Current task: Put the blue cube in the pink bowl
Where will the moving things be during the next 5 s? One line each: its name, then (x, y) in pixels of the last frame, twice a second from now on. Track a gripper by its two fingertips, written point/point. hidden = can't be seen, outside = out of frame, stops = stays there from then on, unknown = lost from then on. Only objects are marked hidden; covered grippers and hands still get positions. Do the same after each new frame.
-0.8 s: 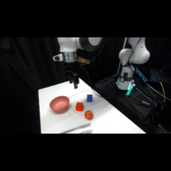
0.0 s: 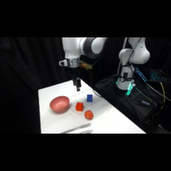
blue cube: (90, 98) (90, 98) (90, 98) (90, 98) (90, 98) (90, 98) (90, 98) (90, 98) (90, 98) (90, 96) (90, 90)
gripper: (74, 85)/(78, 90) (79, 85)/(81, 90) (83, 84)/(86, 89) (87, 85)/(89, 90) (88, 87)/(89, 92) (89, 91)/(89, 97) (88, 93)/(88, 98) (88, 95)/(88, 101) (88, 97)/(88, 101) (89, 96)/(89, 99) (88, 89)/(89, 92)

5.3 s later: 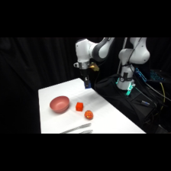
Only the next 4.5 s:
blue cube: (88, 85) (79, 84) (70, 83) (63, 86) (58, 91) (59, 98) (60, 101) (59, 105) stops
gripper: (86, 85)/(86, 87) (79, 83)/(80, 85) (69, 83)/(69, 86) (60, 85)/(60, 88) (57, 91)/(56, 94) (58, 97)/(58, 101) (59, 100)/(59, 104) (58, 96)/(57, 103) (58, 91)/(57, 97) (57, 83)/(56, 88)

